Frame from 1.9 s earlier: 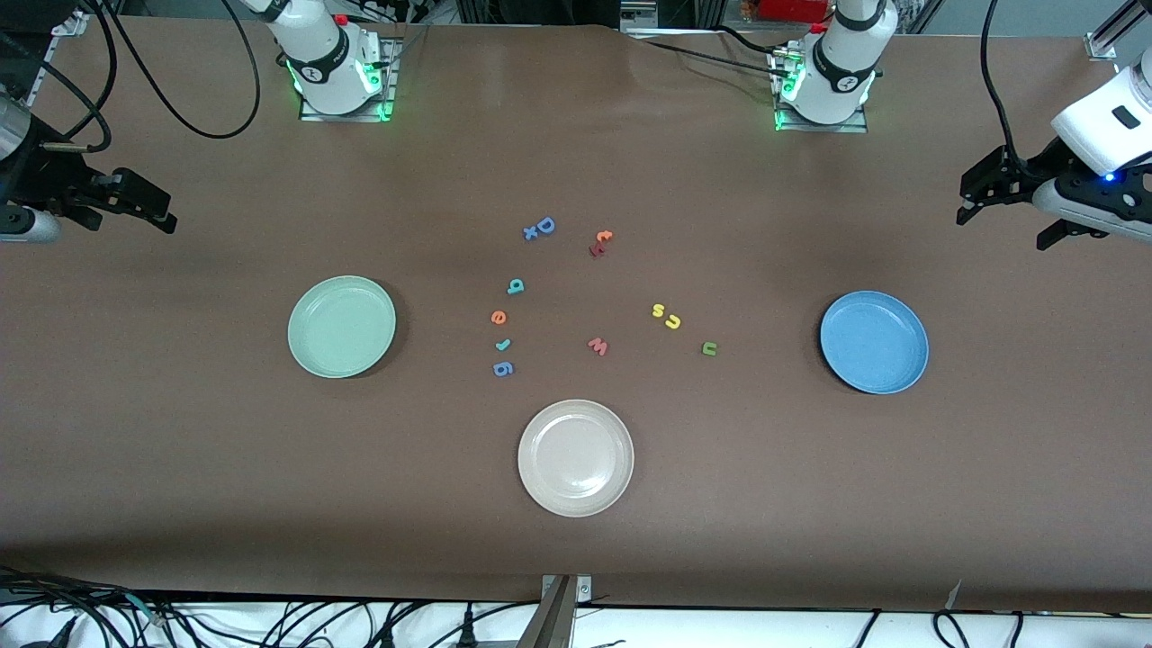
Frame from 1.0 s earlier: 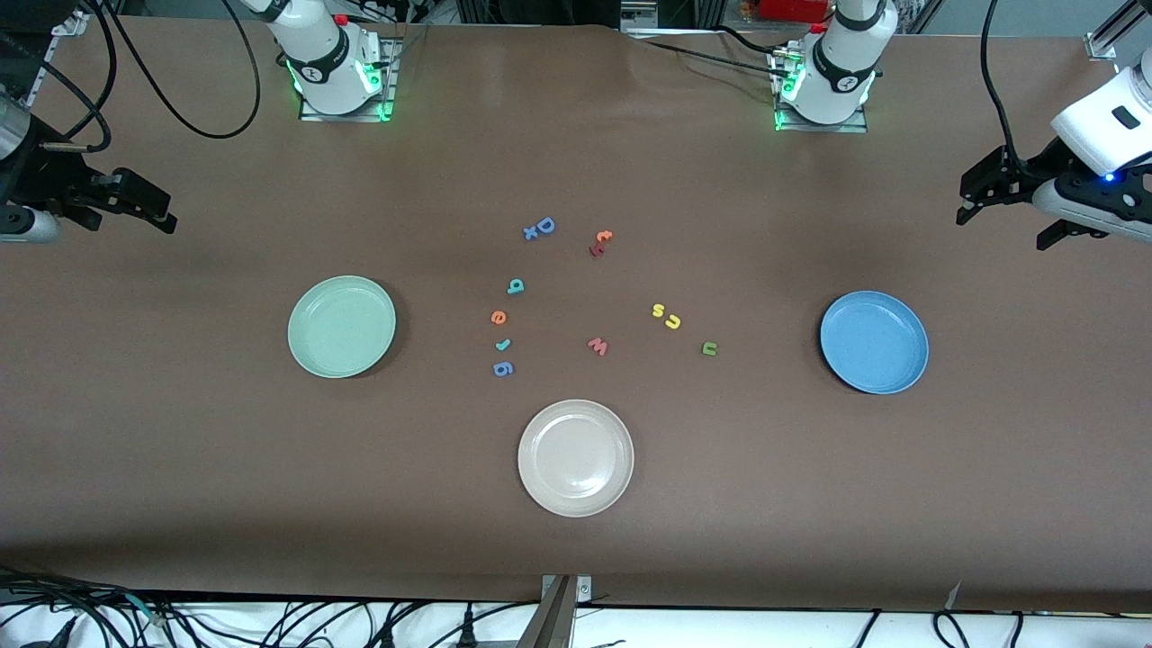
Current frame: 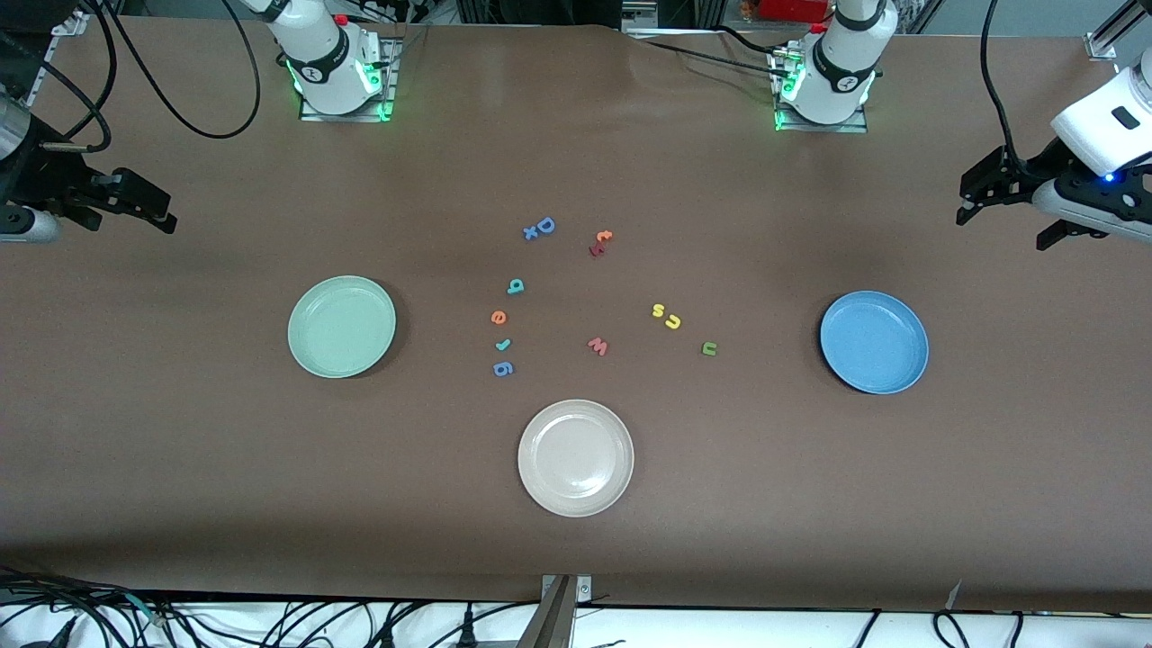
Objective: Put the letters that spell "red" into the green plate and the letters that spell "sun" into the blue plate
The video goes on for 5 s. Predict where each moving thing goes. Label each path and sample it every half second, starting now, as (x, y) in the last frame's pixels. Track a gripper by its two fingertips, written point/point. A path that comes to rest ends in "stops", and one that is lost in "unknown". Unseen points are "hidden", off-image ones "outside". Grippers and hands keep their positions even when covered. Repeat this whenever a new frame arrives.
robot's right gripper: (102, 224)/(170, 227) (102, 225)/(170, 227) (102, 224)/(170, 227) (102, 224)/(170, 227) (102, 224)/(170, 227) (102, 224)/(170, 227) (102, 224)/(170, 227) (102, 224)/(170, 227) (101, 224)/(170, 227) (104, 222)/(172, 225) (163, 245)/(228, 246)

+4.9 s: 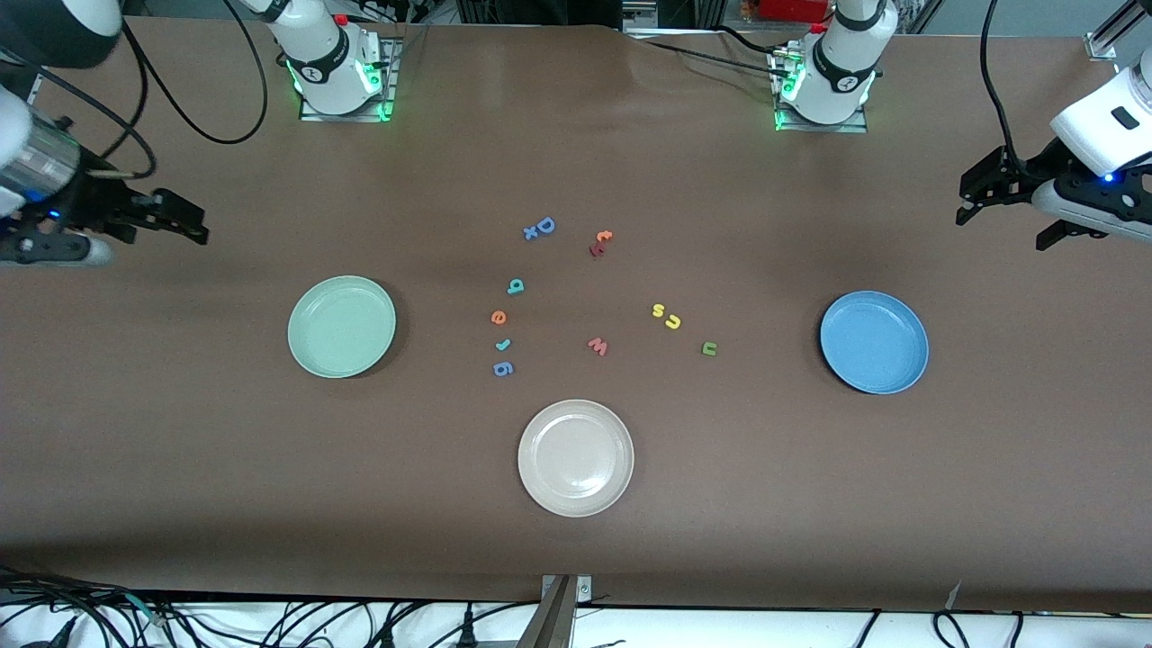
robot's left gripper: (962, 219)/(1036, 242) (958, 226)/(1031, 248) (958, 253)/(1030, 275) (976, 266)/(1049, 290) (929, 280)/(993, 277) (821, 303)/(849, 260) (735, 326)/(761, 285) (702, 335)/(722, 296) (718, 365)/(733, 326) (709, 367)/(723, 330) (706, 368)/(718, 332)
robot's right gripper: (135, 236)/(202, 238) (260, 257)/(322, 260) (371, 296)/(425, 302) (450, 312)/(495, 321) (486, 316)/(517, 324) (484, 315)/(512, 322) (492, 318)/(505, 321) (445, 320)/(459, 322) (354, 321)/(369, 321) (333, 322)/(356, 322) (337, 322)/(387, 325)

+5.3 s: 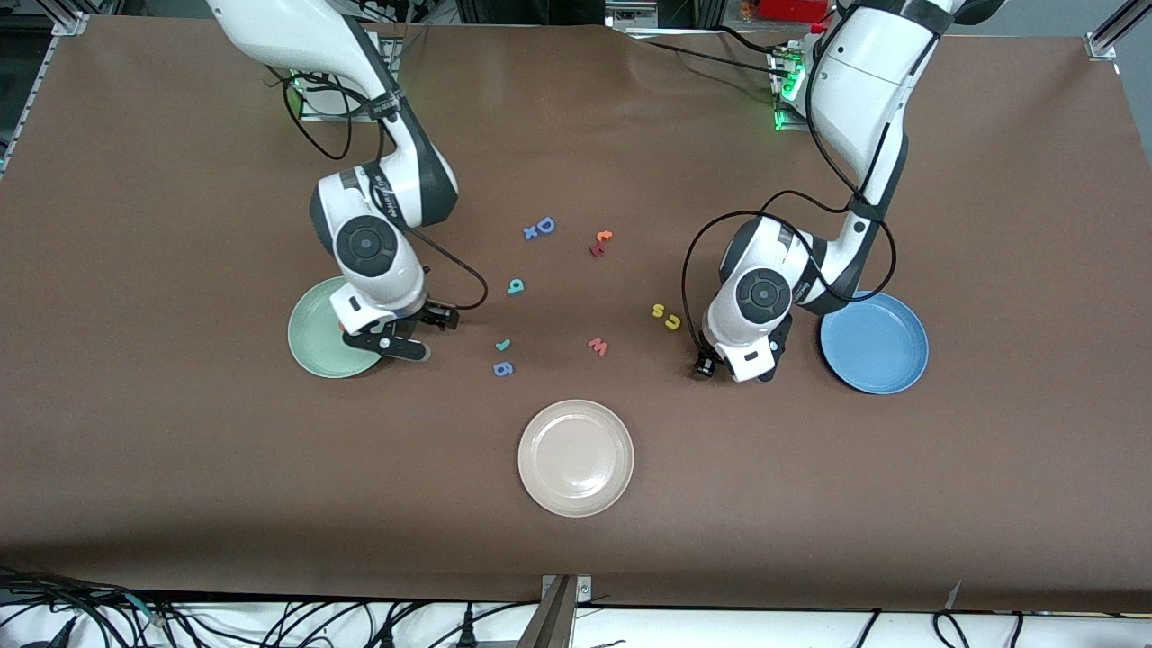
robot's left gripper: (698, 365)/(711, 330) (698, 365)/(710, 334) (699, 365)/(711, 335) (703, 360)/(712, 341) (704, 358)/(711, 343) (721, 361)/(729, 347) (822, 363)/(836, 352) (875, 352)/(890, 346) (852, 357)/(875, 347) (861, 357)/(892, 344) (820, 337)/(870, 326)
robot's right gripper: (395, 315)/(441, 326) (463, 330)/(488, 344) (488, 338)/(510, 352) (494, 337)/(513, 349) (494, 338)/(511, 348) (500, 342)/(504, 345) (472, 342)/(477, 344) (376, 327)/(381, 329) (315, 312)/(320, 314) (312, 310)/(334, 316) (335, 307)/(382, 321)

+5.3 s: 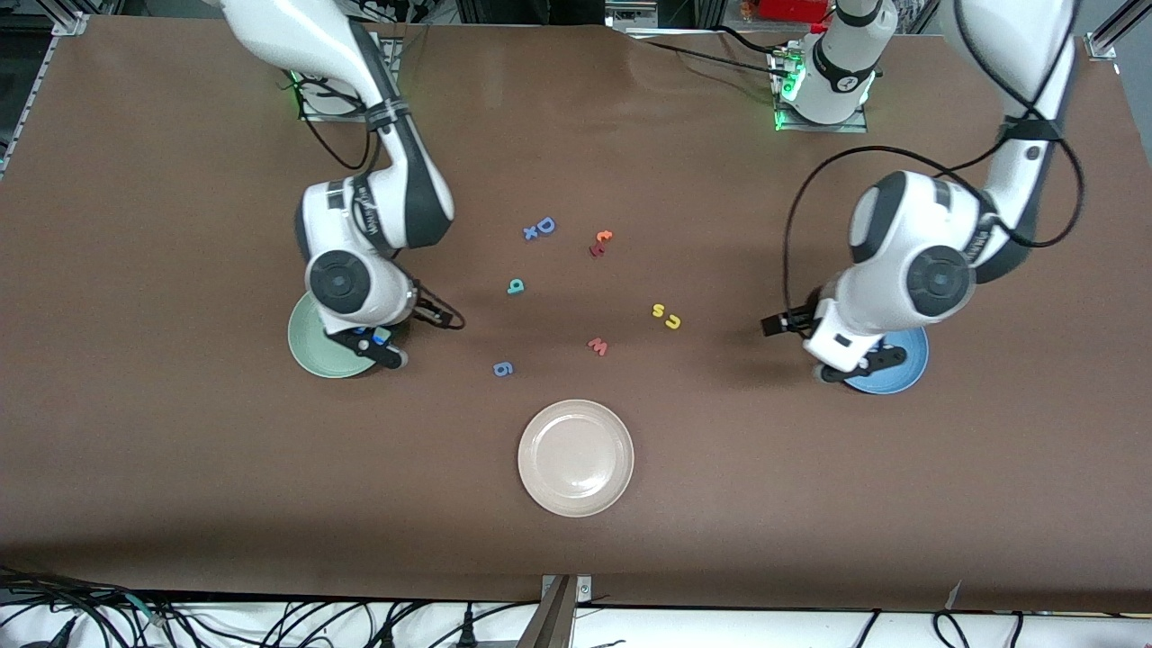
robot's left gripper: (772, 326)/(822, 313) (690, 326)/(726, 293) (673, 347)/(701, 314) (672, 344)/(700, 312) (664, 335)/(690, 303) (666, 338)/(691, 306) (666, 338)/(690, 307) (666, 334)/(687, 308) (664, 331)/(685, 305) (665, 329)/(683, 307) (668, 326)/(677, 314)
robot's right gripper: (389, 293)/(434, 315) (456, 284)/(484, 322) (511, 273)/(524, 306) (505, 274)/(516, 303) (507, 277)/(516, 299) (511, 279)/(518, 295) (504, 284)/(510, 295) (416, 294)/(425, 305) (350, 306)/(361, 315) (365, 315)/(376, 323) (357, 313)/(381, 332)

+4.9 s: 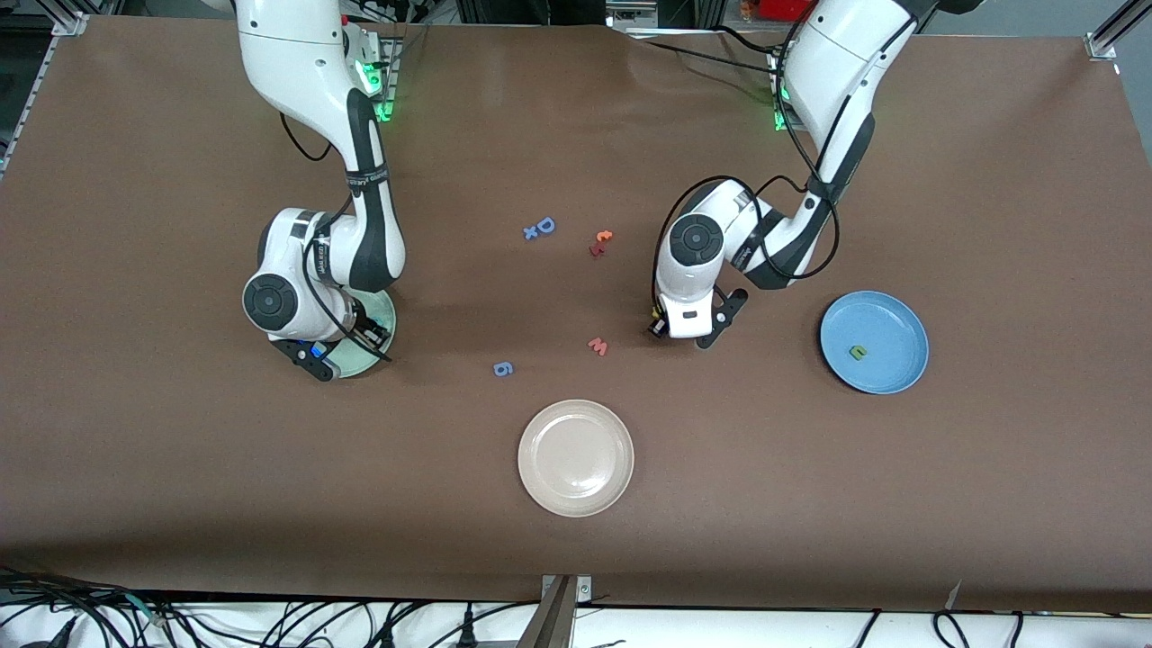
robot's left gripper: (667, 326)/(678, 313) (672, 327)/(680, 318) (778, 354)/(790, 346) (886, 356)/(901, 354) (881, 352)/(903, 351) (829, 351)/(872, 347) (694, 311)/(742, 306) (645, 296)/(691, 301) (638, 296)/(676, 302) (646, 299)/(677, 304) (648, 302)/(674, 306)
robot's right gripper: (358, 314)/(380, 331) (339, 306)/(379, 335) (306, 273)/(355, 303) (272, 252)/(332, 275) (210, 254)/(274, 264) (117, 210)/(185, 217) (136, 214)/(204, 220) (128, 218)/(196, 224) (121, 226)/(188, 234) stops

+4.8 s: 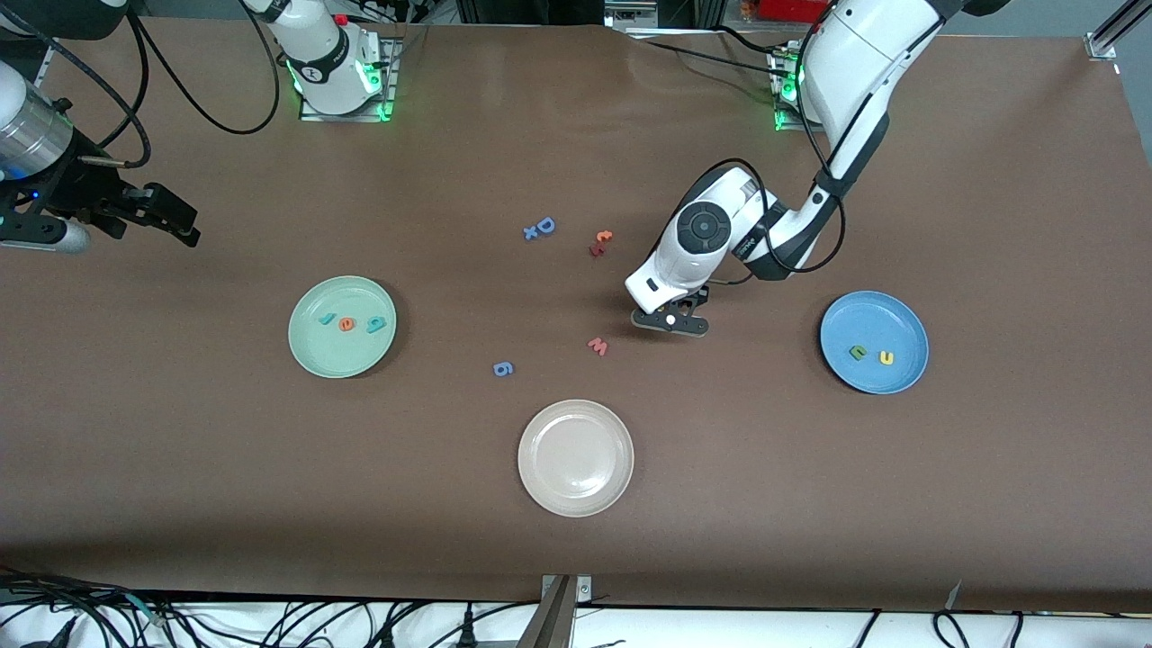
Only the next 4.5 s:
robot's left gripper: (647, 300)/(673, 304) (653, 308)/(679, 312) (652, 308)/(677, 312) (649, 306)/(675, 310) (651, 307)/(671, 310) (663, 315)/(674, 317) (816, 362)/(828, 366) (862, 355)/(874, 359) (866, 348)/(910, 365) (898, 311)/(963, 321)

